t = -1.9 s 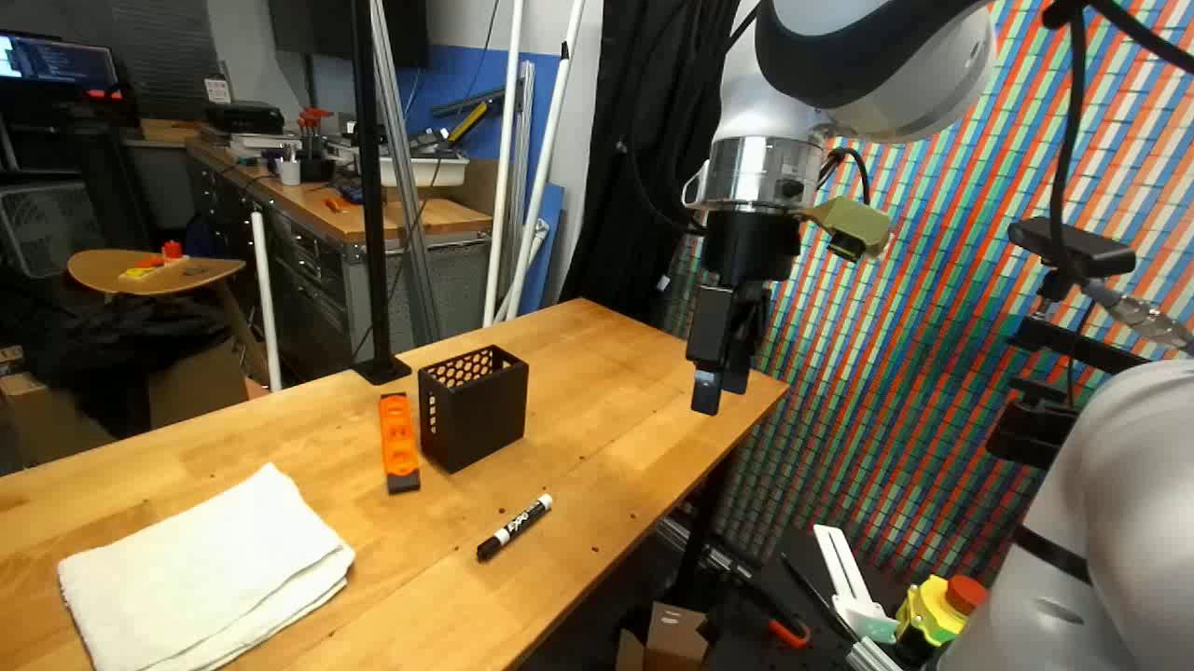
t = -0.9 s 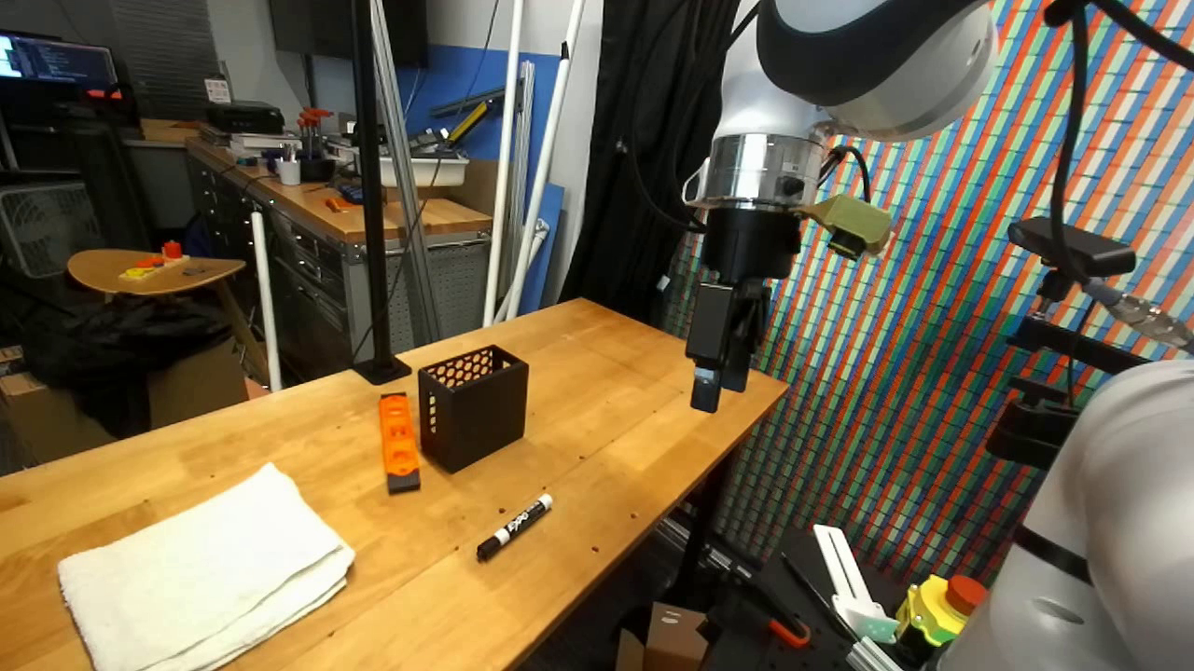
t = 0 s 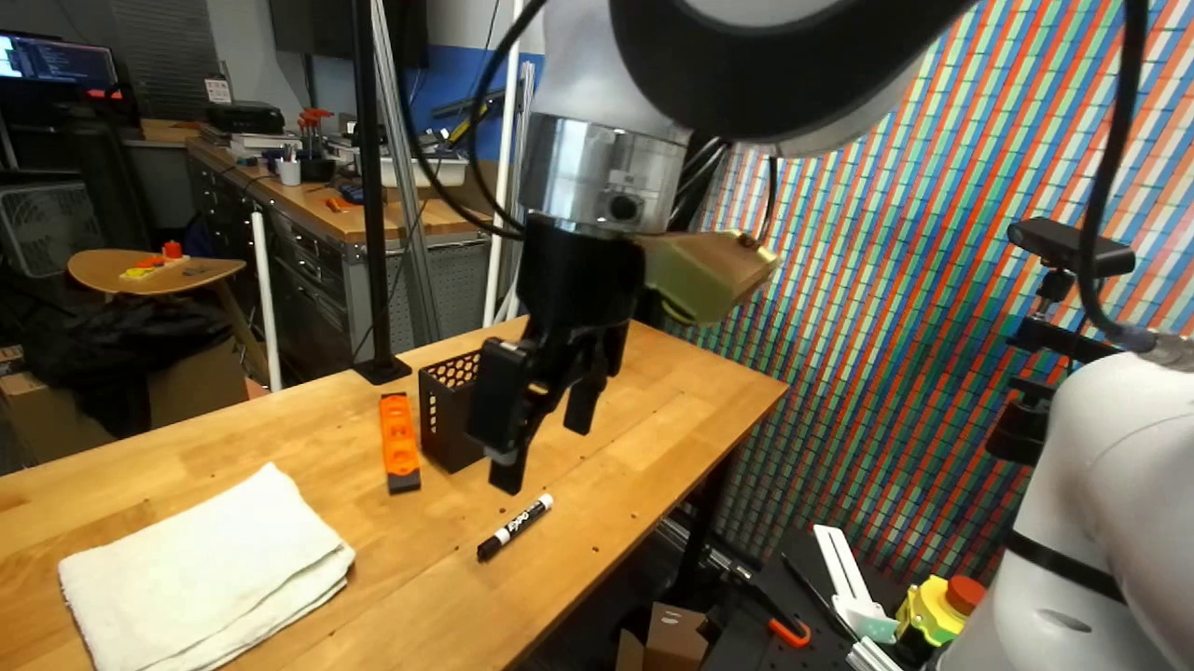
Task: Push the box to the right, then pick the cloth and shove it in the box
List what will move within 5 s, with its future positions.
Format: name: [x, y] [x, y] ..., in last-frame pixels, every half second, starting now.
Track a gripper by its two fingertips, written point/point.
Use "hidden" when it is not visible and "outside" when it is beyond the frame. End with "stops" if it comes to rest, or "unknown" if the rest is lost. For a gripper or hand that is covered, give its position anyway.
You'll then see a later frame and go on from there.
black perforated box: [474, 406] [474, 406] [474, 406] [474, 406] [477, 405] [498, 398] [520, 391] [540, 385] [552, 380] stops
gripper: [577, 427]/[514, 480] [429, 440]/[347, 510] [349, 403]/[275, 462] [334, 384]/[268, 431] [372, 399]/[316, 441] [430, 395]/[383, 429] [456, 386]/[412, 418] [507, 387]/[468, 415] [512, 391]/[473, 419] [406, 415]/[353, 461] [268, 460]/[192, 533]

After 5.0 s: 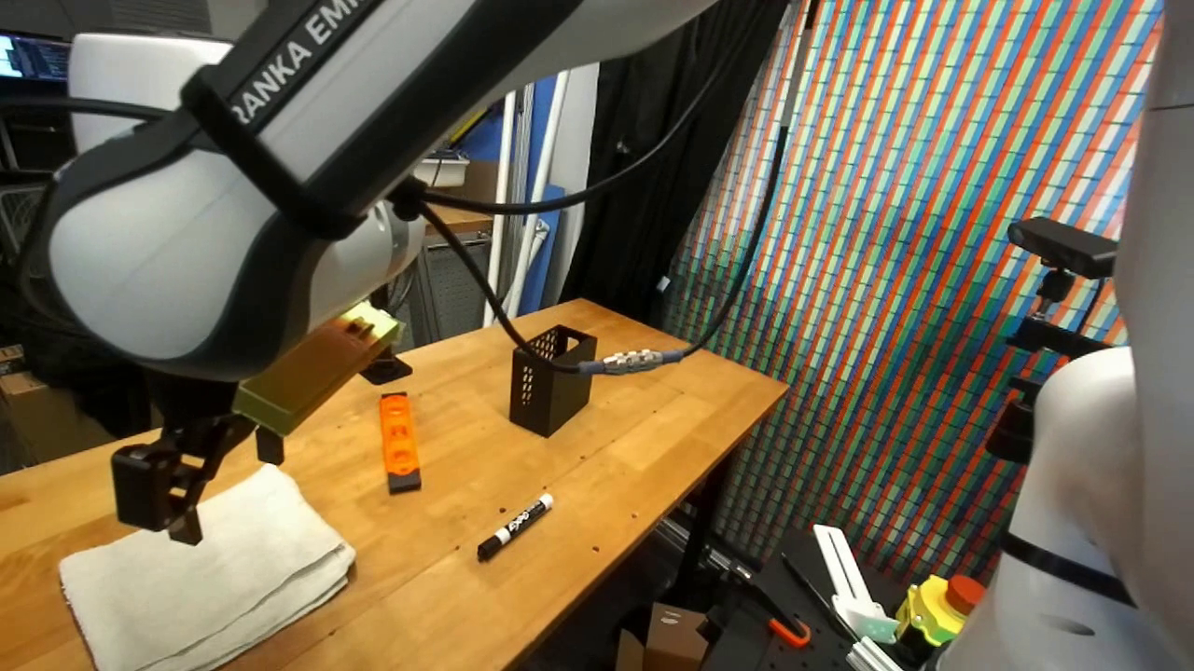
white cloth: [205, 572] [205, 572] [205, 572] [205, 574] [204, 580] [209, 591] [238, 537] [271, 467] [373, 352] [467, 302] [509, 293]
gripper: [268, 460]/[192, 533] [191, 490]/[112, 570] [192, 502]/[132, 574] [226, 529]/[180, 597] [210, 561]/[180, 606] [191, 599]/[187, 606] [204, 587]/[204, 587] [254, 472]/[254, 472] [375, 343]/[375, 343] [467, 292]/[467, 292] [505, 284]/[505, 284]

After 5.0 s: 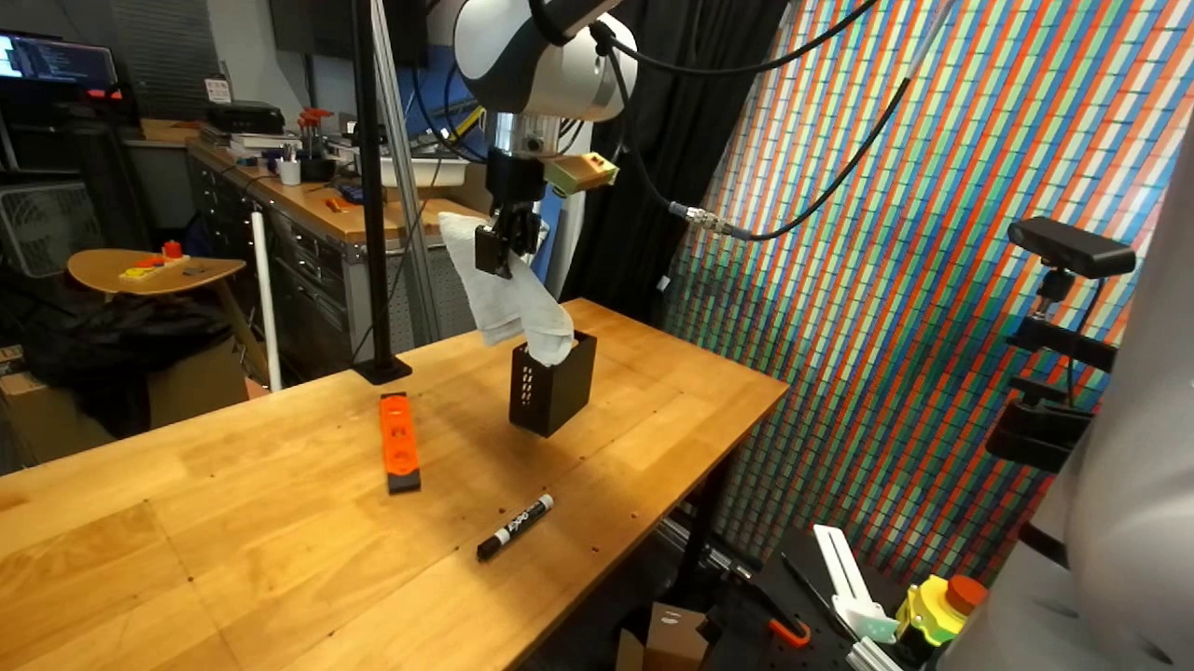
white cloth: [509, 293] [516, 303] [531, 311] [540, 327] [545, 337] stops
gripper: [505, 284]/[505, 284] [516, 294]/[516, 294] [535, 300]/[535, 300] [535, 320]/[535, 320] [541, 335]/[541, 335] [553, 332]/[536, 340] [554, 317]/[525, 329] [538, 281]/[511, 296] [538, 279]/[511, 294] [534, 289]/[508, 306] [516, 303]/[491, 322]

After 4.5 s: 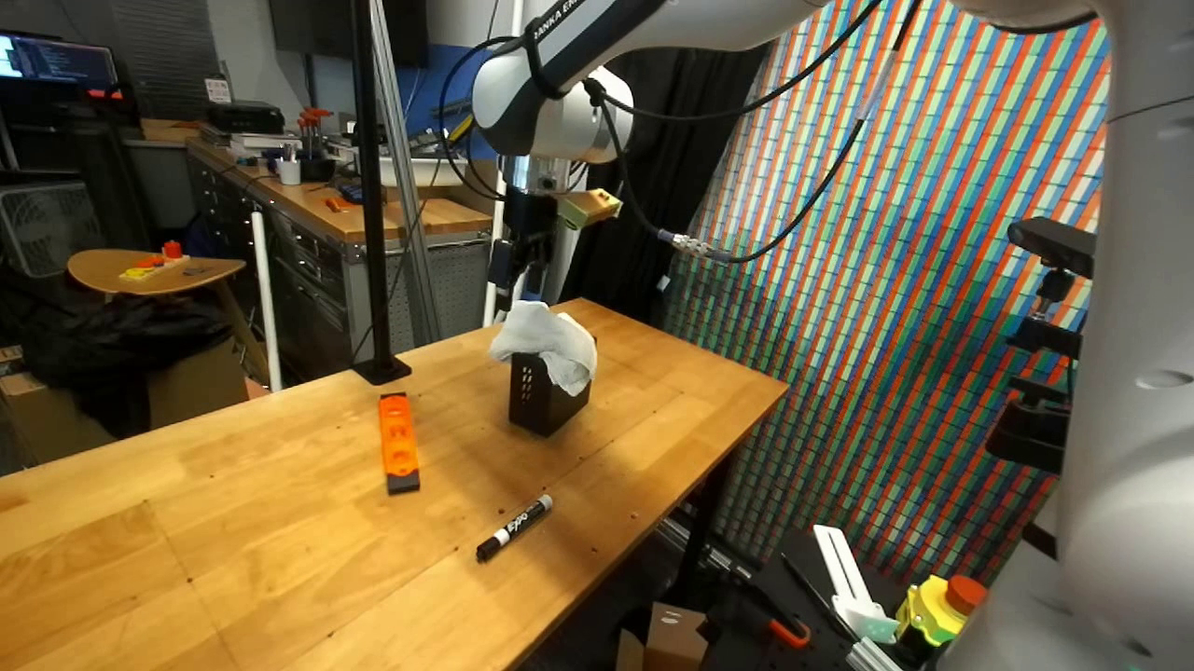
gripper: [533, 292]/[506, 309] [515, 304]/[491, 322] [510, 305]/[502, 313] [542, 295]/[542, 295] [556, 303]/[556, 303] [553, 304]/[552, 305] [564, 320]/[564, 320] [564, 332]/[563, 332] [558, 345]/[558, 345] [563, 354]/[562, 355] [559, 355]/[558, 355]

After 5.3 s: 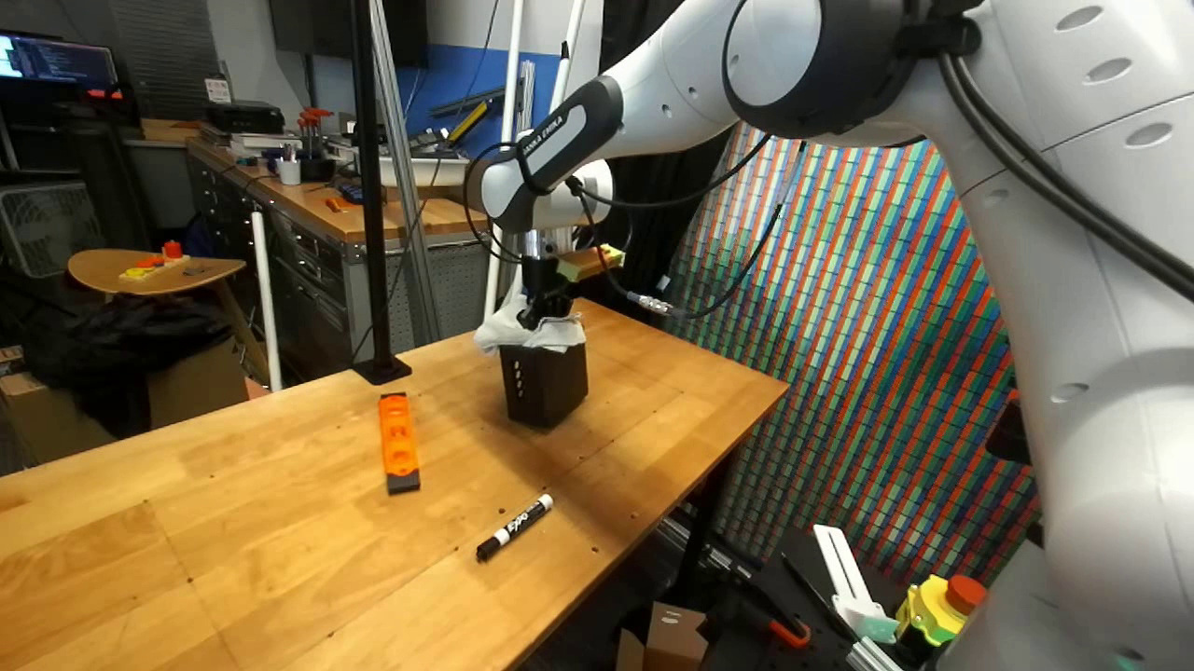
gripper: [550, 355]/[550, 355] [547, 353]/[546, 353] [542, 346]/[542, 346] [539, 337]/[539, 337] [536, 335]/[536, 335] [533, 334]/[533, 334] [525, 321]/[524, 322] [525, 327]/[524, 327] [532, 338]/[532, 338] [533, 338]/[533, 338] [537, 285]/[536, 285]

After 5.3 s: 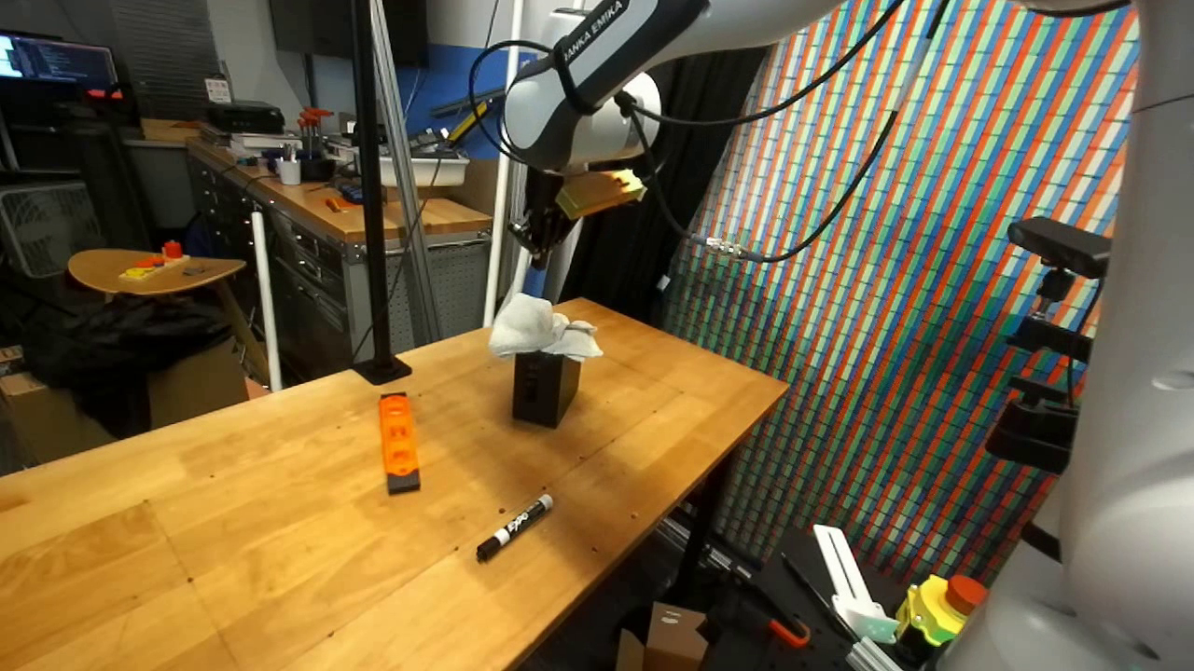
gripper: [539, 266]/[539, 266] [518, 281]/[517, 281] [470, 310]/[470, 311] [475, 328]/[475, 328] [490, 321]/[490, 321] [505, 293]/[505, 293] [522, 300]/[522, 300] [528, 317]/[528, 317] [530, 314]/[530, 314] [538, 308]/[537, 308] [550, 320]/[550, 320]

